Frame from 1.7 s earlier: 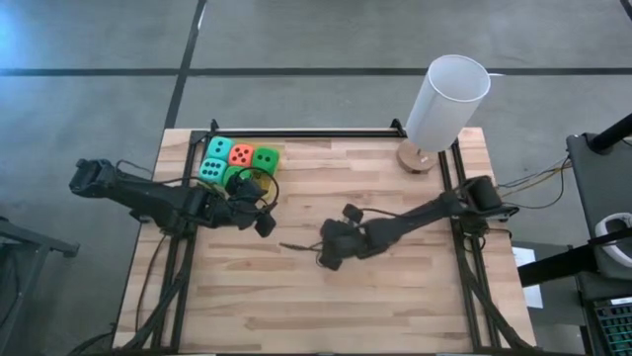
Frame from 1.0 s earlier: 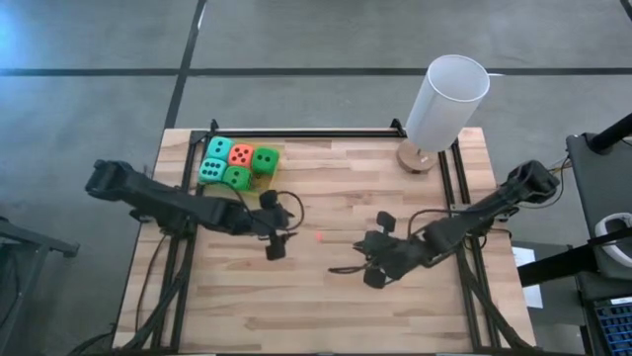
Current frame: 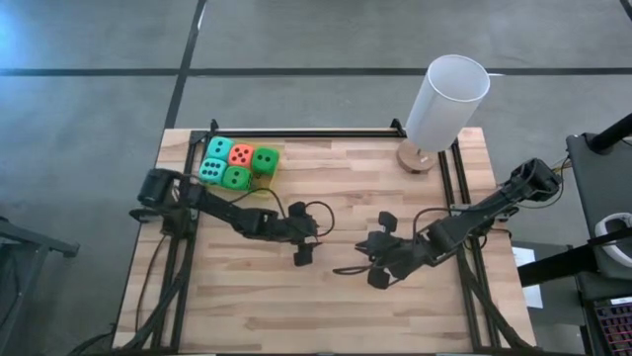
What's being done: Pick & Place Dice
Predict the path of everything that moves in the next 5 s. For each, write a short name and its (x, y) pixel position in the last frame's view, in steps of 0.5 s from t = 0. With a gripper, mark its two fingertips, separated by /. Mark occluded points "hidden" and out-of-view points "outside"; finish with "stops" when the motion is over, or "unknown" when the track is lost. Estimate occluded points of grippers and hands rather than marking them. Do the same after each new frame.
robot's left gripper: (318, 228)/(320, 244) (318, 228)/(321, 241) (318, 230)/(320, 239) (318, 234)/(319, 237) (309, 215)/(310, 218) (269, 180)/(271, 182) (255, 173)/(257, 174) (251, 180)/(258, 183) (248, 177)/(260, 183) (249, 174)/(261, 181) (246, 172)/(256, 180)

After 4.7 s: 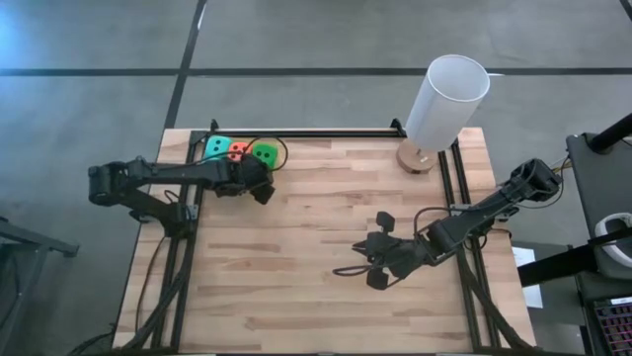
robot's left gripper: (248, 173)/(259, 181) (246, 172)/(256, 179) (244, 169)/(253, 176) (243, 171)/(253, 178) (245, 167)/(253, 174) (244, 168)/(251, 174) (247, 165)/(255, 172) (260, 168)/(264, 172) (267, 201)/(267, 201) (268, 238)/(268, 238) (250, 227)/(250, 227)
robot's right gripper: (354, 249)/(354, 247) (353, 249)/(354, 247) (353, 249)/(354, 247) (353, 249)/(354, 247) (353, 249)/(354, 247) (353, 249)/(354, 247) (353, 249)/(354, 247) (356, 249)/(356, 247) (372, 245)/(372, 242) (394, 256)/(393, 254) (415, 249)/(414, 246)

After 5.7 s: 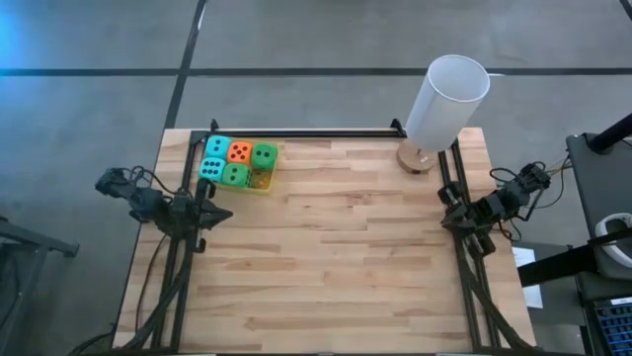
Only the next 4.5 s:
robot's left gripper: (234, 215)/(234, 215) (239, 219)/(239, 219) (245, 225)/(245, 225) stops
robot's right gripper: (440, 228)/(439, 225) (429, 234)/(428, 232) (416, 243)/(415, 241) (410, 247)/(409, 245) stops

